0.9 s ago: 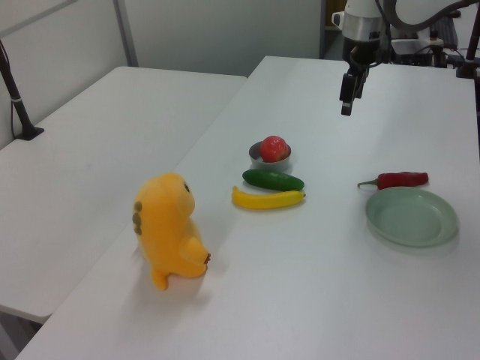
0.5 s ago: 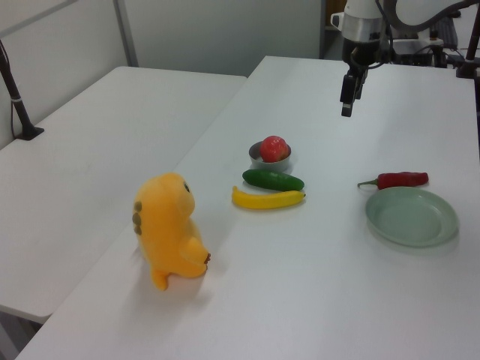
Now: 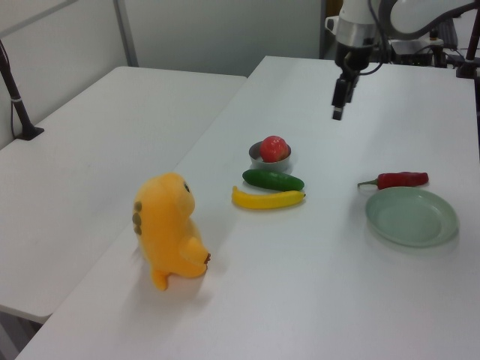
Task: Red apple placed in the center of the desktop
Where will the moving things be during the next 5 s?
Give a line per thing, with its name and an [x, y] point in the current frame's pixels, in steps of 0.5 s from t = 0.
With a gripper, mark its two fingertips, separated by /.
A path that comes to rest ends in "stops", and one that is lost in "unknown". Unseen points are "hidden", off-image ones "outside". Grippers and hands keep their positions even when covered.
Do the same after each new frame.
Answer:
red apple: [275, 149] [275, 149] [275, 149] [275, 149] [275, 149] [275, 149] [274, 149] [272, 149] [275, 135] [294, 118] [322, 124]
gripper: [346, 103]/[336, 119] [310, 106]/[299, 121] [288, 112]/[276, 127] [281, 124]/[269, 140] [280, 132]/[269, 148] [281, 136]/[270, 153] [279, 141]/[268, 158] [276, 143]/[267, 158] [275, 124]/[266, 137] [297, 109]/[287, 122] [325, 115]/[317, 129]

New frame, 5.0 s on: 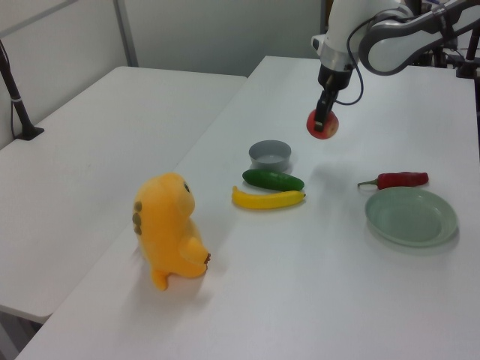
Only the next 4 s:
red apple: [323, 124] [333, 138] [332, 146] [333, 151] stops
gripper: [325, 115]/[317, 130] [335, 130]/[328, 145] [333, 140]/[327, 155] [334, 138]/[326, 156] [333, 137]/[326, 156] [329, 125]/[321, 143] [336, 95]/[325, 111] [346, 88]/[332, 100] [349, 93]/[335, 105]

